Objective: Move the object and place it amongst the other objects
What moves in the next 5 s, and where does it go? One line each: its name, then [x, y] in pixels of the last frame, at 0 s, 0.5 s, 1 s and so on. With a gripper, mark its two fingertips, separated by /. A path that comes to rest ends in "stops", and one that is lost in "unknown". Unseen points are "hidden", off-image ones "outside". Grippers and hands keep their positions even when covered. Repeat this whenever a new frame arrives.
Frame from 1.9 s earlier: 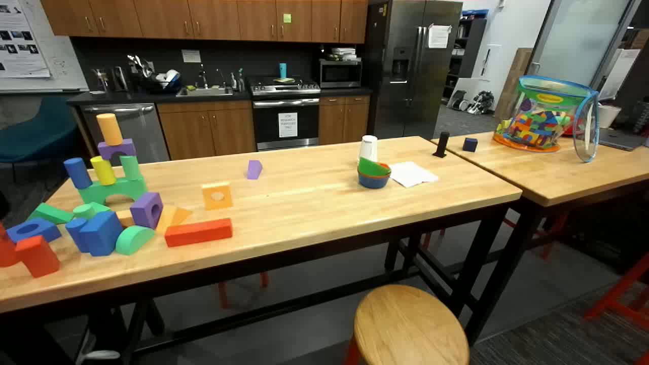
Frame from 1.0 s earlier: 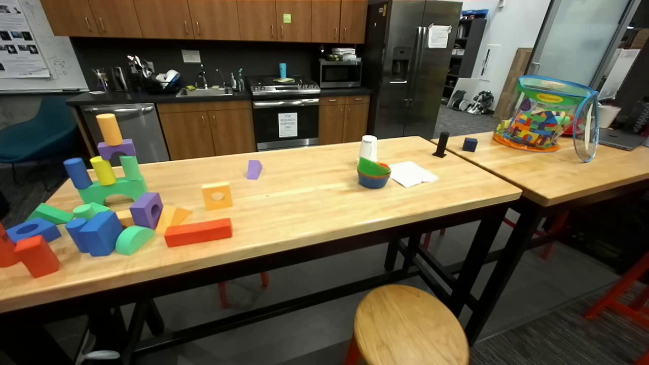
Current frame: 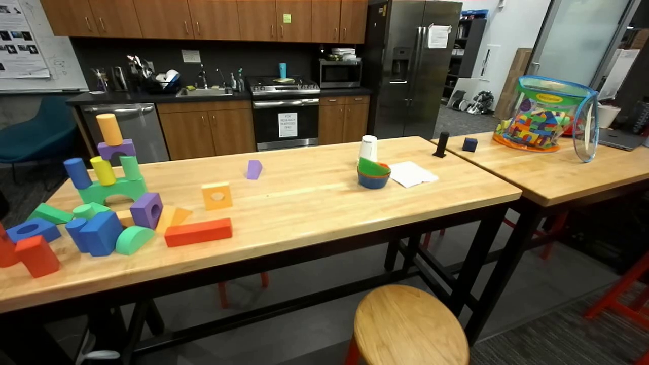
gripper: outside outside outside outside [37, 59]/outside [88, 84]/[44, 92] [86, 86]/[42, 93] [75, 105]/[29, 108] [75, 98]/[30, 95] [92, 93]/[50, 93] [102, 79]/[61, 84]

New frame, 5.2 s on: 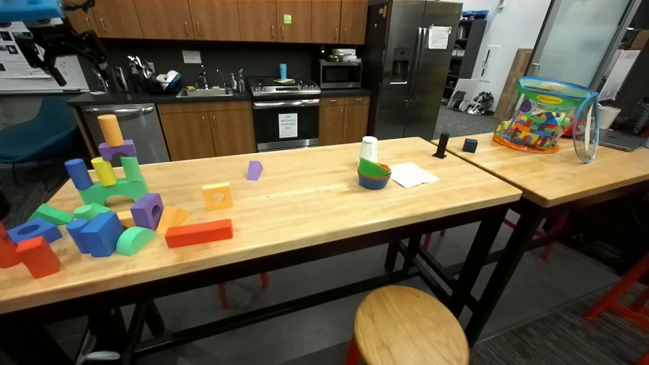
gripper: [105, 81]/[66, 86] [121, 93]/[84, 97] [124, 93]/[87, 95] [121, 96]/[84, 98] [122, 98]/[84, 100] [124, 108]/[86, 110] [123, 115]/[85, 117] [124, 119]/[86, 120] [125, 120]/[87, 122] [126, 122]/[88, 124] [124, 125]/[93, 127]

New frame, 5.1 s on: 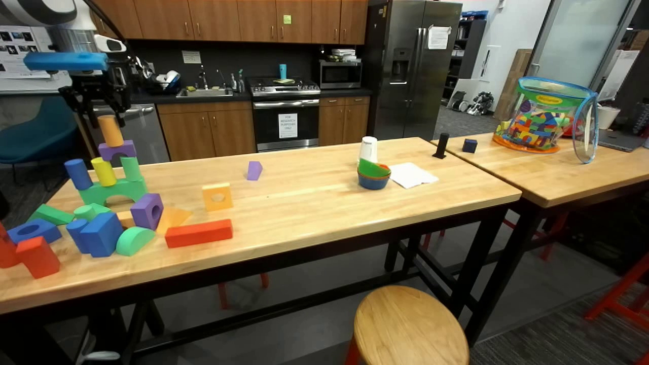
orange cylinder block: [110, 130] [110, 127] [100, 117] [78, 95] [68, 113] [69, 138] [78, 154] [95, 152] [108, 148] stops
gripper: [121, 127]/[97, 128] [118, 128]/[102, 129] [111, 105]/[94, 106] [82, 77]/[62, 78] [79, 110]/[58, 110] [81, 143]/[60, 142] [87, 152]/[67, 152] [105, 150]/[87, 149] [118, 142]/[100, 142] [118, 143]/[100, 142] [118, 149]/[101, 148]

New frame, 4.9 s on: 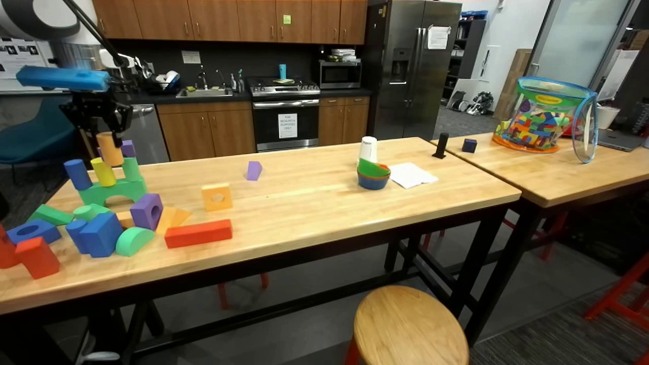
orange cylinder block: [110, 149] [110, 162] [111, 175] [112, 187] [113, 188] [116, 187] [119, 190] [120, 196] stops
gripper: [118, 147]/[101, 146] [118, 163]/[101, 162] [116, 173]/[99, 173] [120, 183]/[103, 184] [120, 185]/[103, 186] [123, 184]/[107, 184] [127, 186]/[112, 188] [127, 192]/[112, 194] [124, 196]/[108, 198] [127, 196]/[101, 200] [127, 196]/[101, 200]

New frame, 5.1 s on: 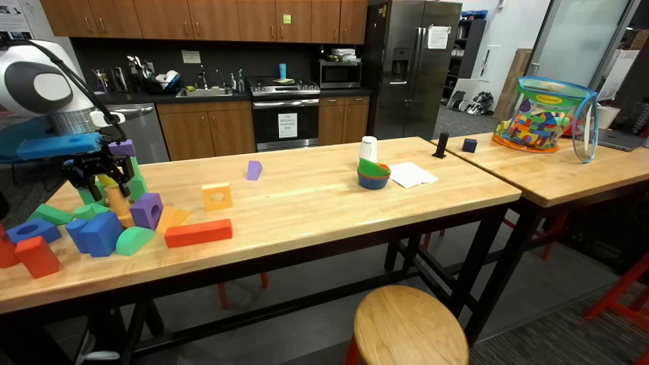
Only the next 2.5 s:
gripper: [127, 196]/[101, 200] [127, 196]/[101, 200] [131, 193]/[95, 198] [127, 190]/[91, 197] [122, 163]/[84, 172] [100, 150]/[56, 160]

